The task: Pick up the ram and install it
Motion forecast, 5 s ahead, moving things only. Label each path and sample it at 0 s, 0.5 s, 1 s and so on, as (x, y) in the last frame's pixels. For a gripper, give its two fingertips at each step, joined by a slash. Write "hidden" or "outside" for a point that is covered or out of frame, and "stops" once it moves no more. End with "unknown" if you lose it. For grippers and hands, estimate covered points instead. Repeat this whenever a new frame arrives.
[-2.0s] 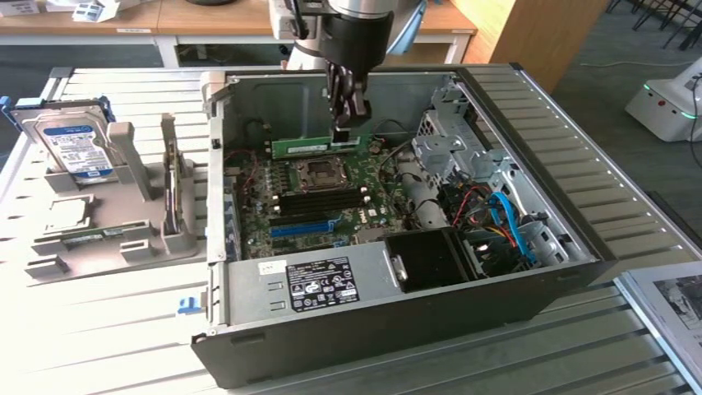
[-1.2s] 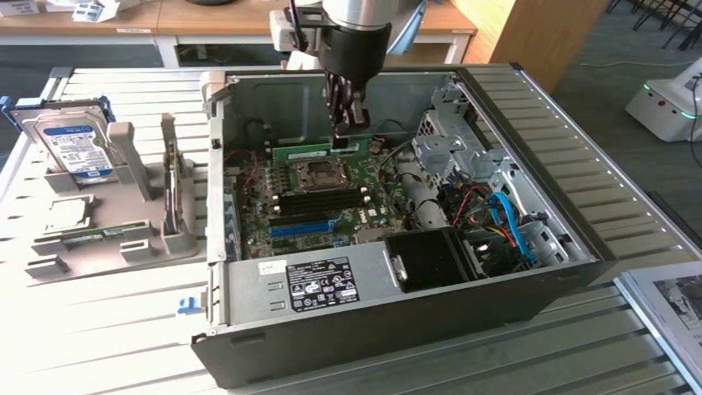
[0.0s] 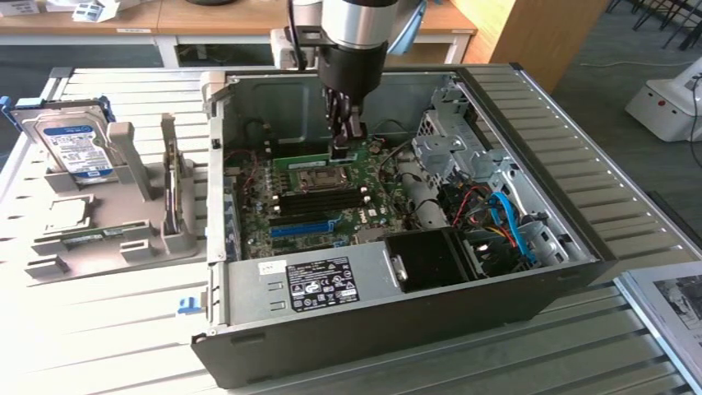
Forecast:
green RAM stick: (320, 161) (319, 166) (319, 169) (319, 174) stops
black robot gripper: (339, 159)/(338, 155) (338, 164)/(337, 159) (338, 168)/(337, 163) (338, 172)/(337, 168) stops

